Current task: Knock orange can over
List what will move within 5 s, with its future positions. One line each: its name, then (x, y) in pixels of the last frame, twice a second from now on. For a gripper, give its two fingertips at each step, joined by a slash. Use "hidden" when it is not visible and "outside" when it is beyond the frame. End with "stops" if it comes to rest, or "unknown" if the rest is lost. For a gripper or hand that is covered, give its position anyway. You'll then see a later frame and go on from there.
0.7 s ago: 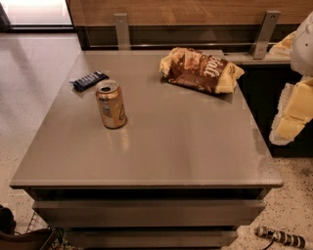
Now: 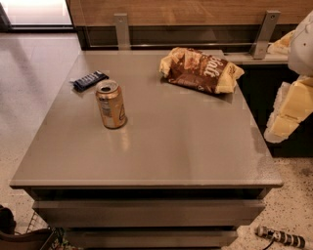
orange can: (111, 104) (111, 104) (111, 104) (111, 104) (111, 104) (111, 104) (111, 104) (111, 104) (111, 104) (110, 106) (106, 109)
robot gripper: (268, 138)/(268, 50) (237, 138)/(248, 63) (203, 128)/(226, 66) (193, 123)/(216, 63) (178, 119)/(200, 62) (161, 117)/(181, 62) (144, 116)/(163, 65) (124, 128)/(145, 76) (107, 129)/(126, 84) (96, 123)/(111, 91) (95, 117)/(105, 96)

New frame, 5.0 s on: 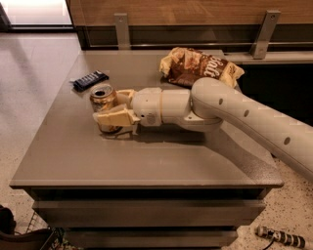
orange can: (106, 109) (105, 108) (106, 104) (110, 100) (114, 99) (118, 101) (121, 108) (122, 115) (122, 117) (123, 116) (123, 114)
robot gripper: (95, 117)/(105, 96) (94, 117)/(104, 95) (95, 115)/(104, 94) (99, 112)/(107, 92) (105, 113)/(111, 93) (111, 117)/(116, 97) (115, 124)/(119, 103) (117, 131)/(120, 110) (118, 134)/(121, 113) (119, 133)/(122, 112) (119, 131)/(122, 110)

